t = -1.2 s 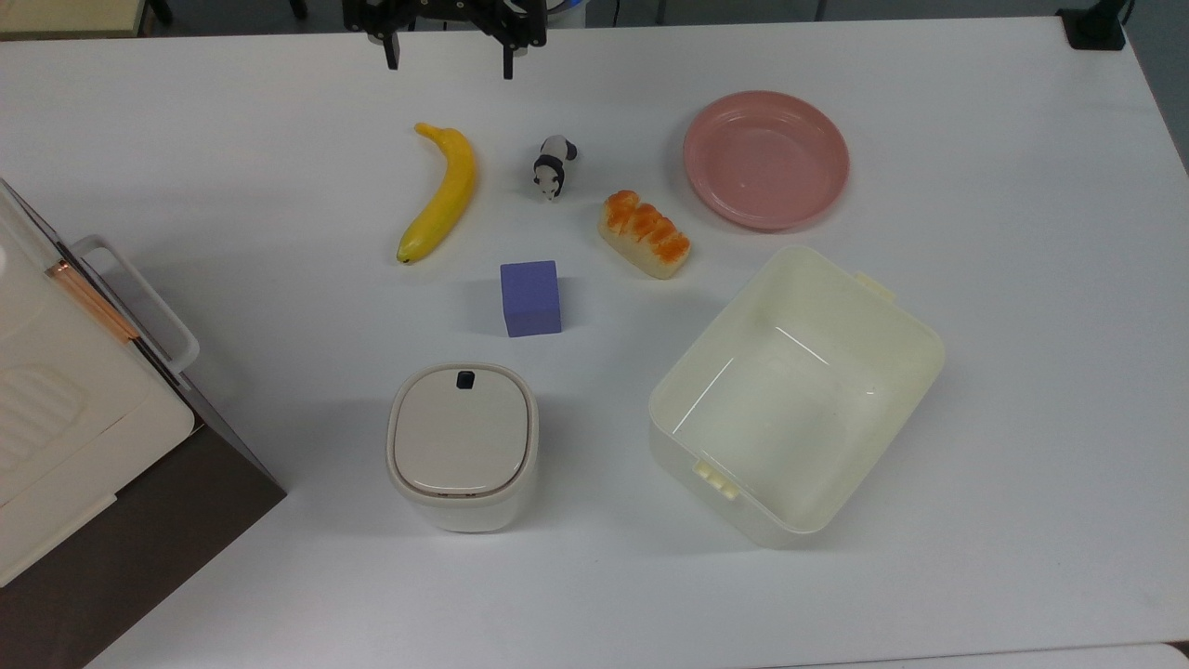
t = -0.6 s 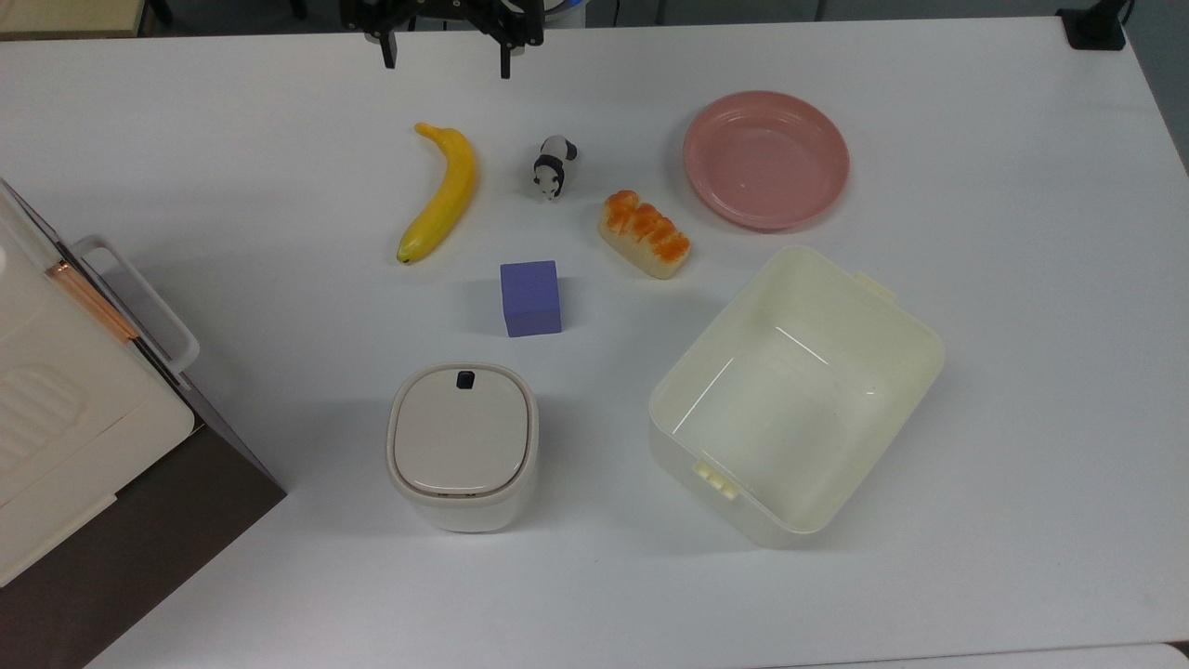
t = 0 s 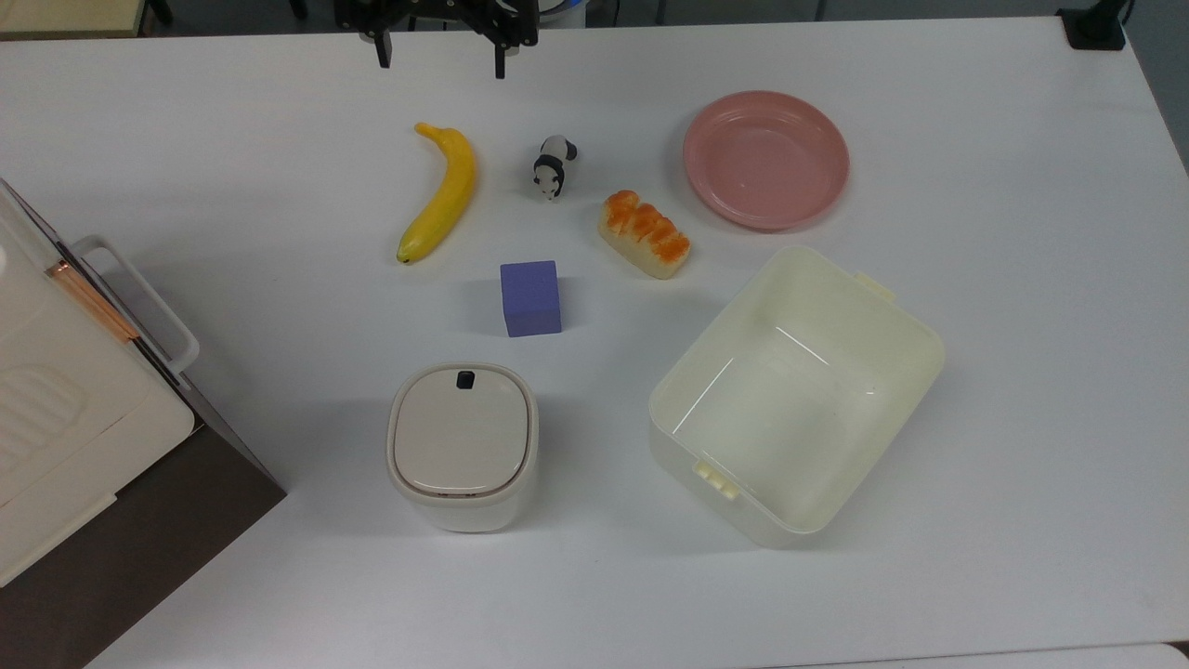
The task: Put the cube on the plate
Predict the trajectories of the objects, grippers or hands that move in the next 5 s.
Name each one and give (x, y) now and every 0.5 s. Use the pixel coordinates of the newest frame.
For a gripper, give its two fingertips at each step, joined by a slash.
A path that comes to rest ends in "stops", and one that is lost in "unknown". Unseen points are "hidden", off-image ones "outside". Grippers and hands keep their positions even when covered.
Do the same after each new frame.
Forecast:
purple cube: (531, 297) (531, 297) (531, 297) (531, 297) (534, 297) (538, 288) (594, 248) (717, 188) (772, 157) (754, 154) (754, 154)
gripper: (392, 60)/(495, 70) (383, 103)/(481, 114) (403, 182)/(491, 190) (468, 245)/(551, 245) (496, 287)/(575, 285) (513, 295)/(561, 294) (552, 245)/(602, 240) (700, 188)/(744, 176) (762, 151)/(810, 136) (736, 158)/(808, 144) (547, 164)/(640, 173)

